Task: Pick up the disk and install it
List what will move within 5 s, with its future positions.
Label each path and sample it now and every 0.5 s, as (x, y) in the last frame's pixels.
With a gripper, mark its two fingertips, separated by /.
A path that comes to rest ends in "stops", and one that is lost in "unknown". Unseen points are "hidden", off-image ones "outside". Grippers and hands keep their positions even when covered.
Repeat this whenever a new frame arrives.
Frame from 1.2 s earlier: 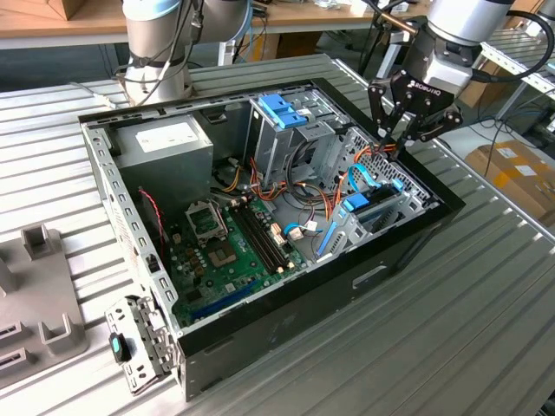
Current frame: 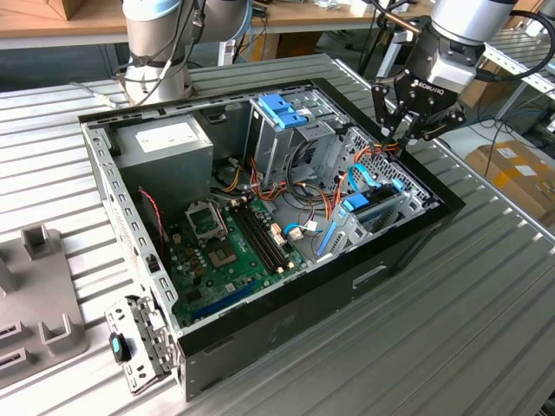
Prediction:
gripper: (386, 145)/(398, 150) (386, 145)/(399, 149) (387, 145)/(400, 149) (389, 144)/(401, 149) (390, 144)/(402, 148) (392, 143)/(404, 147) (392, 143)/(404, 147) (393, 141)/(405, 146) stops

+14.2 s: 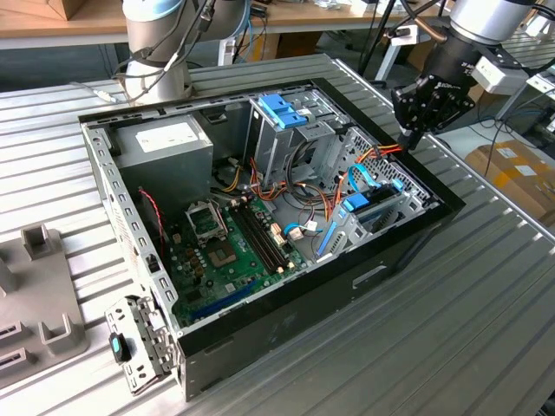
orange and red power cable: (360, 162) (360, 162) (360, 162) (361, 161) (361, 161) (363, 159) (365, 157) (367, 156) stops
gripper: (402, 143)/(411, 143) (403, 143)/(409, 143) (404, 143)/(408, 143) (405, 142)/(408, 143) (406, 140)/(409, 140) (408, 137)/(412, 137) (412, 131)/(415, 131) (415, 125)/(419, 125) (419, 119)/(422, 119) stops

